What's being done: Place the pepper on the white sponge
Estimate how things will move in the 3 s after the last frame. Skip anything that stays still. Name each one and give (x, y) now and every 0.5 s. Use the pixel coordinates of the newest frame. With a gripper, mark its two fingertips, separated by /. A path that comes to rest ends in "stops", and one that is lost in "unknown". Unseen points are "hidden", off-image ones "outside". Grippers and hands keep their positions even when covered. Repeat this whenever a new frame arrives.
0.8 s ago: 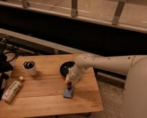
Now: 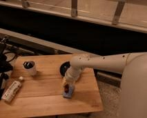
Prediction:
robot's right gripper: (65, 86)/(66, 86) (64, 86)/(67, 86) (62, 86)/(69, 86) (62, 87)/(68, 86) (62, 87)/(69, 86) (62, 87)/(69, 86) (60, 87)/(71, 86)

